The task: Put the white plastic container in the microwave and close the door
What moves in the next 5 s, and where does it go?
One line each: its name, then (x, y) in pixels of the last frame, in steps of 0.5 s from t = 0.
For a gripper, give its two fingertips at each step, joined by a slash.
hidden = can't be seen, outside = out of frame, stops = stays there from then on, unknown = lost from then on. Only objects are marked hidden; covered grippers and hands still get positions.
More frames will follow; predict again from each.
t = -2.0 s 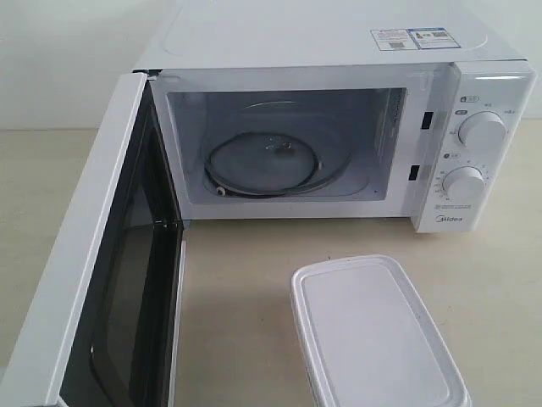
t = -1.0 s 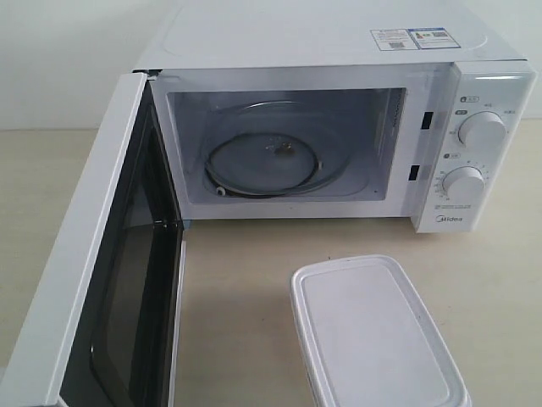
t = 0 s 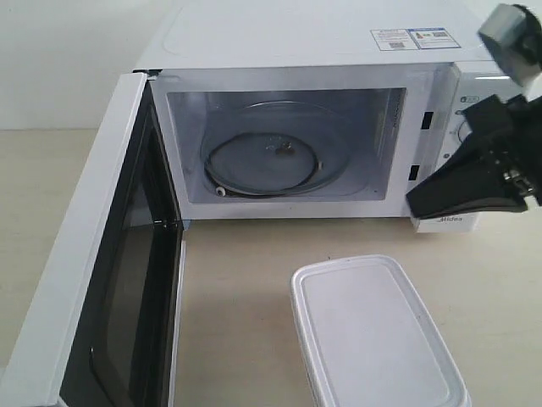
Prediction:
white plastic container: (373, 339) (373, 339) (373, 339) (373, 339) (371, 339) (362, 339) (346, 343) (348, 309) (317, 299) (278, 325) (281, 329)
robot's right gripper: (404, 209)/(404, 210) (440, 256)/(440, 257) (438, 272)/(439, 272) (417, 287)/(453, 307) (393, 303)/(432, 315) (391, 325)/(416, 336) (395, 329)/(402, 332) (400, 293)/(408, 296) (392, 274)/(399, 278) (341, 331)/(347, 331) (344, 326)/(352, 327)

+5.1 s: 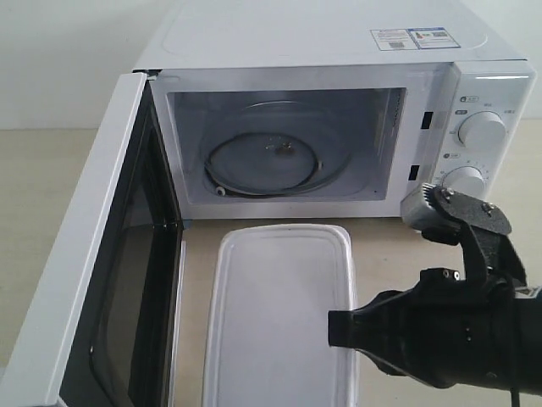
white plastic container: (282, 330) (249, 275) (289, 255) (302, 226) (298, 202) (297, 176) (296, 150) (276, 141) (283, 134) (282, 143) (281, 146)
robot's right gripper: (341, 325)/(349, 325) (312, 276)/(320, 278) (347, 271)/(353, 275) (364, 258)/(370, 264) (329, 218)/(333, 224) (307, 193)/(310, 200) (312, 168)/(314, 174) (290, 157)/(291, 164) (297, 144)/(299, 152) (293, 148)/(296, 157) (293, 145)/(297, 156)

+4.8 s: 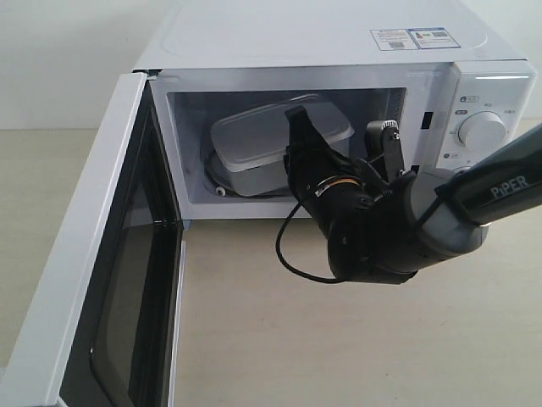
white plastic container: (281, 145) (281, 147) (281, 146) (280, 144) (278, 142) (274, 139) stops
robot's right gripper: (293, 147)/(296, 155) (286, 130)/(302, 170) (290, 144)/(317, 177) (264, 179)/(265, 178) (271, 157)/(271, 157) (306, 171)/(306, 170) (316, 228)/(317, 228) (387, 220)/(387, 220) (456, 184)/(456, 183) outside outside

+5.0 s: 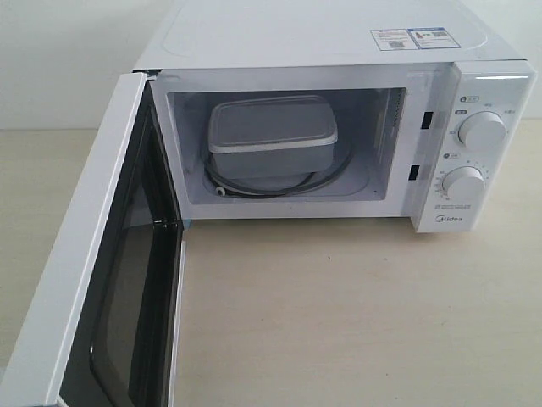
white microwave door: (114, 263) (114, 263) (114, 263) (114, 263) (114, 263) (114, 263) (114, 263) (114, 263) (114, 263) (168, 252) (262, 203)
robot's left gripper: outside outside outside outside outside outside outside outside outside (93, 207)/(94, 211) (206, 102)/(207, 105)

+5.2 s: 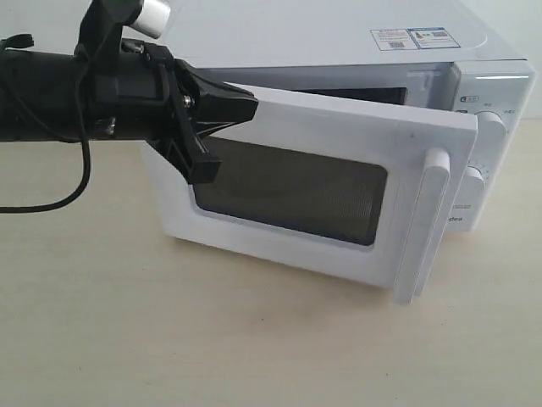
white microwave door: (299, 183) (300, 163) stops
robot's left gripper: (209, 88)/(210, 90) (205, 79)/(207, 81) (126, 62)/(128, 63) outside stops
robot's right gripper: outside outside outside outside outside outside outside outside (404, 275)/(404, 275) (307, 171)/(307, 171) (345, 127)/(345, 127)

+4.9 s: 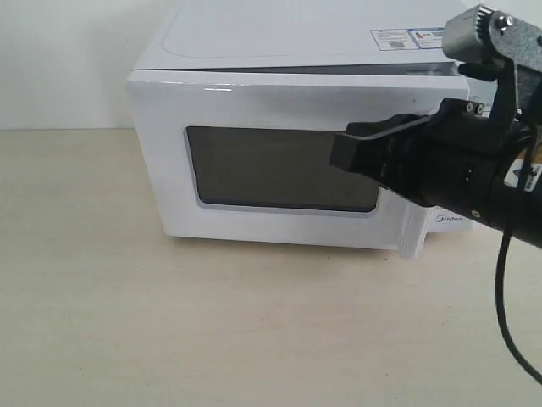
robot's right gripper: (348, 131)/(348, 131) (391, 126)/(391, 126) (357, 126)/(357, 126) (373, 108)/(374, 108) (380, 96)/(381, 96) (337, 113)/(337, 113) (344, 112)/(344, 111) (345, 113)/(346, 113) (394, 144)/(394, 144) outside outside

